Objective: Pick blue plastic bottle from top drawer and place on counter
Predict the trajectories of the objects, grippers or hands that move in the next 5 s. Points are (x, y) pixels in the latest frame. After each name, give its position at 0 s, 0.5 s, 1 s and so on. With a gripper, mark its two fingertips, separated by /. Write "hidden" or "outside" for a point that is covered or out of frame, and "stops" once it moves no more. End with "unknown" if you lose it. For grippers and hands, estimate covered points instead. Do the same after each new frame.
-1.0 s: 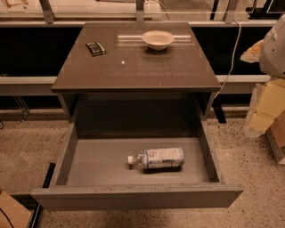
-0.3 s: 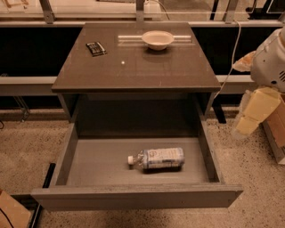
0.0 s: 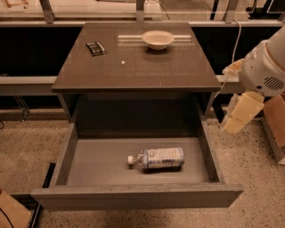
robot gripper with yellow fingers: (226, 134)/(223, 72) (220, 136)/(218, 75) (201, 142)/(201, 85) (188, 145)/(191, 95) (181, 148)/(187, 102) (169, 158)/(175, 111) (160, 165)/(164, 120) (158, 175)/(164, 130) (159, 175)/(167, 138) (159, 165)/(165, 143) (159, 160)/(163, 144)

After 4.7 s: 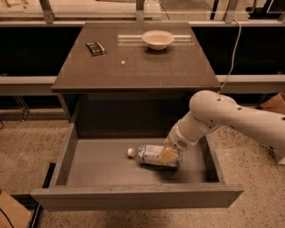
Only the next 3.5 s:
clear plastic bottle with blue label: (157, 156) (156, 153) (159, 140) (167, 116) (171, 83) (171, 55) (168, 53) (166, 56)
robot gripper with yellow fingers: (159, 161)/(164, 145) (158, 159)/(162, 143) (163, 146)/(166, 129) (171, 123)/(174, 105) (174, 89)/(178, 72) (173, 61)/(179, 45) (169, 59)/(175, 45) (167, 61)/(172, 47)

